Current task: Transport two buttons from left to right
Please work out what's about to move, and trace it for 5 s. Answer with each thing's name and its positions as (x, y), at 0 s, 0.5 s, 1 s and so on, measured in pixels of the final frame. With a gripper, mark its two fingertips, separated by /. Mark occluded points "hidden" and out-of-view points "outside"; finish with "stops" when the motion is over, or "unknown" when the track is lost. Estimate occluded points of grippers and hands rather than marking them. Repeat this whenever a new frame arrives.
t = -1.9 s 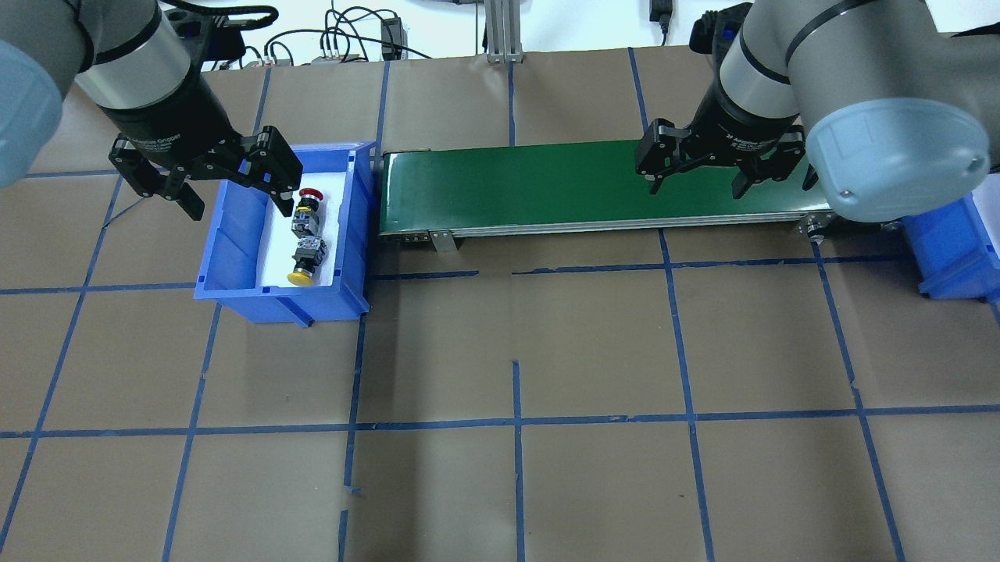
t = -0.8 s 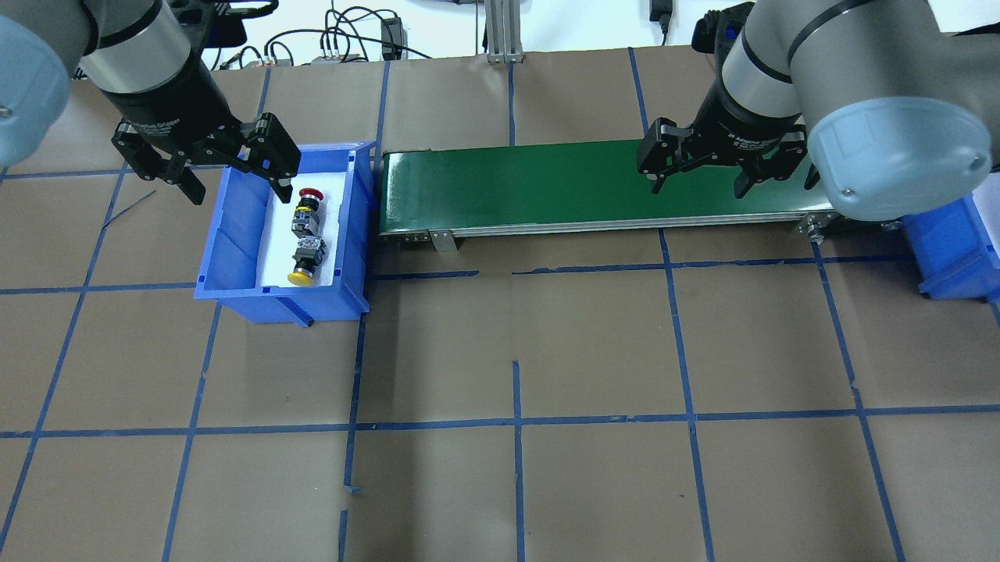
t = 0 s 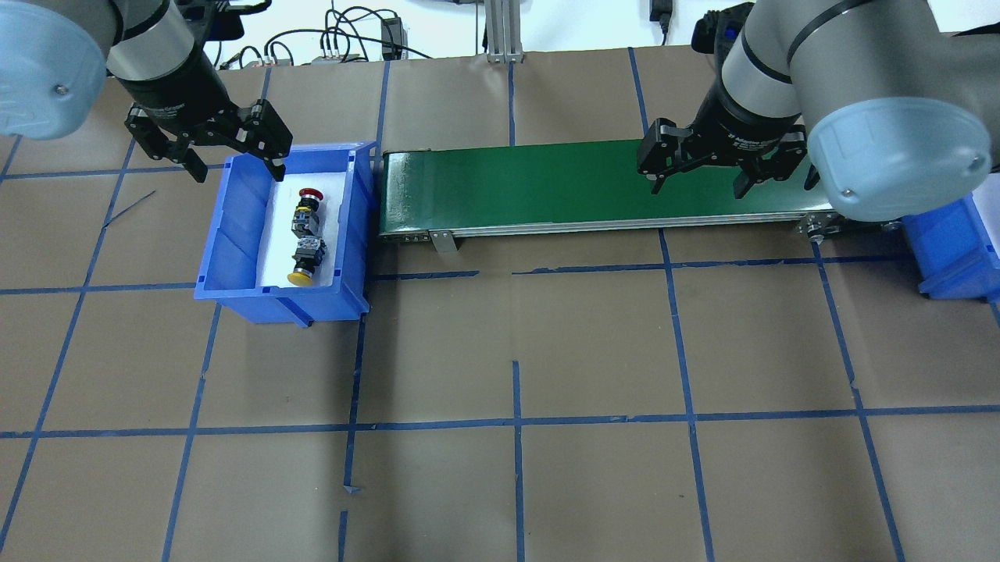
yellow-capped push button: (306, 262) (306, 262) (306, 262) (306, 262) (306, 262) (298, 257) (287, 240) (306, 190) (374, 177) (403, 185) (415, 187)
robot's left gripper: (210, 176)/(282, 175) (228, 180)/(288, 181) (257, 213)/(312, 212) (272, 238)/(324, 236) (279, 242)/(327, 242) (289, 244)/(320, 243) (268, 218)/(293, 217) (292, 164)/(319, 164) (367, 159)/(392, 157) (393, 168)/(417, 166) (405, 167)/(428, 165)

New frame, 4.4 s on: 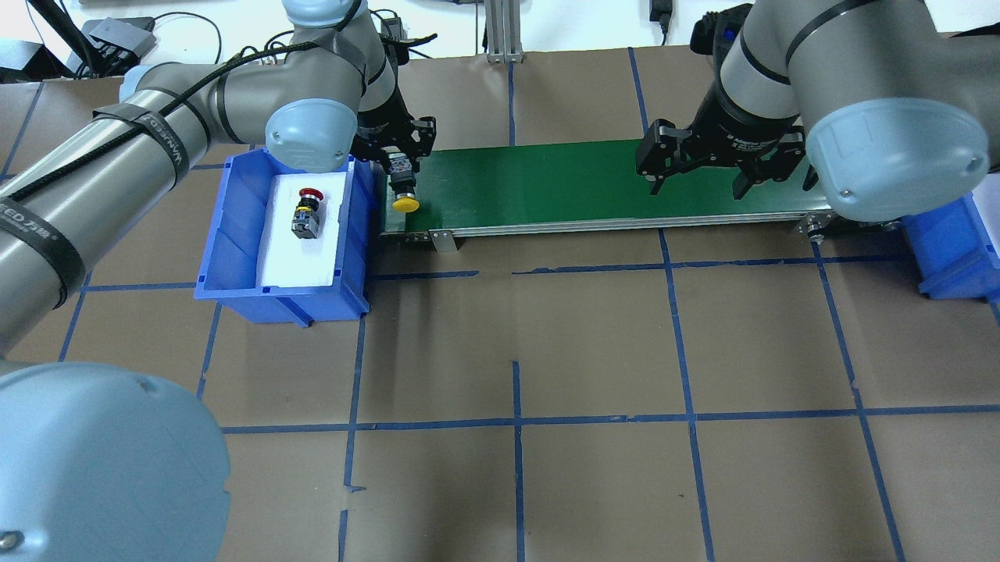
yellow-capped push button: (402, 184) (414, 187) (426, 190) (437, 192) (447, 192) (455, 191) (462, 190) (474, 190) (483, 189) (490, 189) (499, 188)
robot's left gripper: (391, 166)/(415, 164) (404, 167)/(427, 165) (414, 172)/(438, 169) (395, 166)/(449, 159) (352, 159)/(414, 159) (255, 176)/(327, 174) (223, 175)/(295, 173) (251, 167)/(312, 169) (265, 186)/(317, 186) (285, 209)/(333, 208) (293, 215)/(332, 215)

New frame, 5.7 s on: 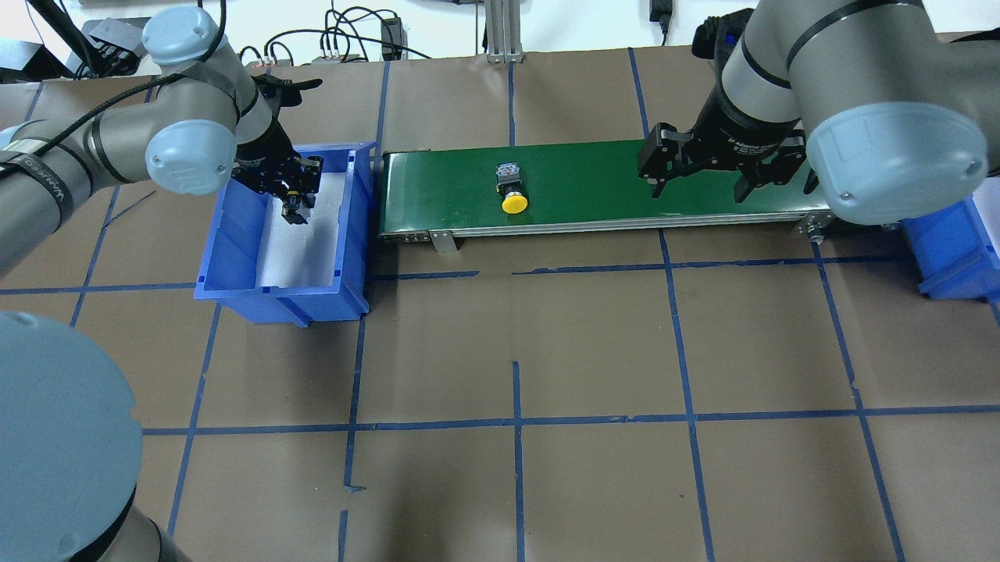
yellow-capped push button: (511, 187) (520, 187) (529, 187) (538, 187) (546, 186) (555, 186) (562, 186) (569, 184) (580, 184) (588, 184) (597, 184)
red-capped push button: (297, 200) (282, 182) (302, 175) (343, 177) (400, 185) (410, 180) (411, 176) (412, 176) (422, 176) (431, 175) (439, 174)
robot's left gripper: (294, 202)/(312, 201) (277, 181)/(297, 180) (286, 170)/(309, 168) (340, 178)/(362, 175) (394, 186)/(413, 183) (405, 183)/(423, 179) (405, 177)/(423, 173) (403, 177)/(424, 173) (381, 168)/(426, 161) (320, 166)/(382, 163) (234, 190)/(311, 188)
robot's right gripper: (658, 190)/(734, 195) (657, 190)/(734, 195) (658, 192)/(734, 198) (658, 195)/(734, 200) (659, 194)/(735, 199) (660, 194)/(736, 199) (659, 194)/(736, 199) (659, 191)/(735, 195) (657, 190)/(733, 194) (656, 190)/(732, 194) (641, 196)/(714, 202)

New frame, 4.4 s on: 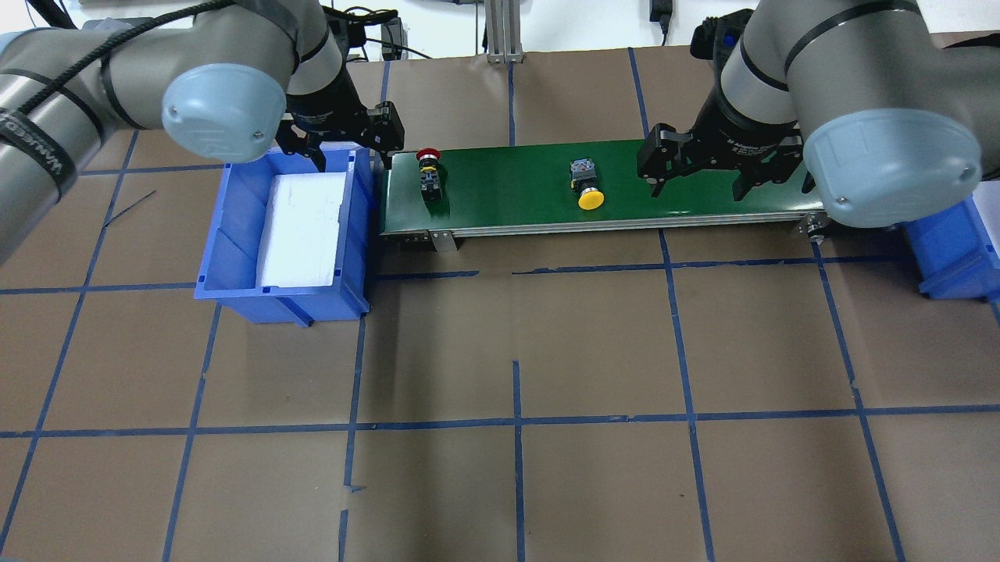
yellow-capped push button: (587, 184) (596, 184) (605, 183) (614, 183) (619, 183) (631, 182) (642, 181) (649, 181) (657, 181) (665, 181) (673, 180)
red-capped push button: (430, 175) (438, 174) (447, 174) (456, 173) (461, 173) (473, 173) (481, 172) (489, 171) (497, 170) (506, 170) (514, 170)
robot's left gripper: (330, 166)/(390, 163) (241, 188)/(316, 186) (222, 195)/(302, 194) (225, 201)/(305, 201) (222, 196)/(303, 195) (216, 200)/(298, 197) (220, 208)/(303, 205) stops
robot's right gripper: (657, 190)/(733, 194) (642, 196)/(716, 201) (638, 197)/(711, 202) (637, 198)/(710, 203) (637, 198)/(710, 203) (637, 198)/(710, 203) (638, 200)/(710, 204) (638, 199)/(711, 203) (637, 200)/(710, 204) (642, 199)/(714, 203) (697, 161)/(765, 165)

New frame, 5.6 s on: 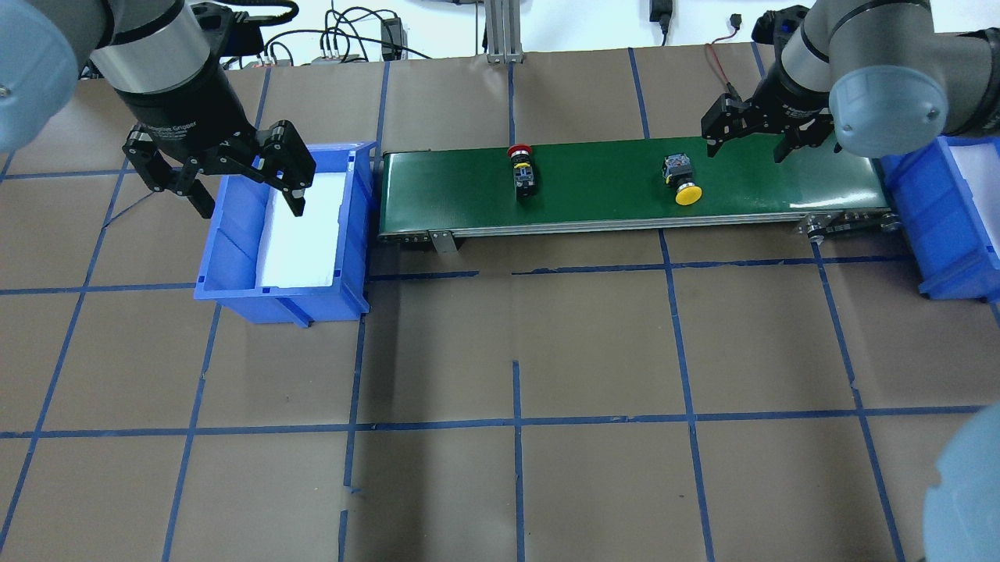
yellow-capped push button: (683, 180) (694, 178) (703, 178) (714, 174) (731, 164) (864, 131) hidden hidden (991, 181) (983, 193) (981, 195)
red-capped push button: (523, 170) (535, 169) (543, 169) (553, 168) (562, 167) (570, 167) (578, 166) (587, 166) (598, 165) (606, 165) (615, 164)
robot's right gripper: (710, 148)/(770, 154) (698, 141)/(754, 151) (679, 154)/(734, 164) (679, 170)/(729, 175) (714, 163)/(739, 164) (833, 122)/(863, 119) outside outside (980, 175)/outside (978, 185)/outside outside

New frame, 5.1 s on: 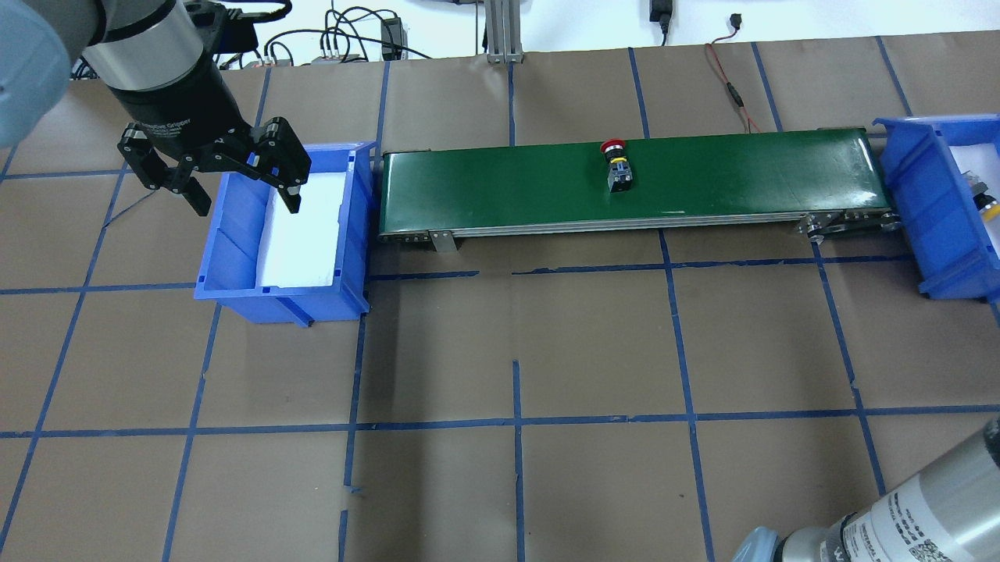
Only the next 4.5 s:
red-capped push button: (617, 164) (627, 164) (636, 163) (644, 162) (654, 162) (664, 162) (676, 160) (768, 139) (947, 119) (971, 133)
robot's right gripper: outside outside (852, 138)/(922, 136) (705, 155)/(770, 158) (654, 163)/(712, 167) (646, 161)/(702, 164) (659, 163)/(688, 165) (738, 133)/(762, 133) (973, 112)/outside outside

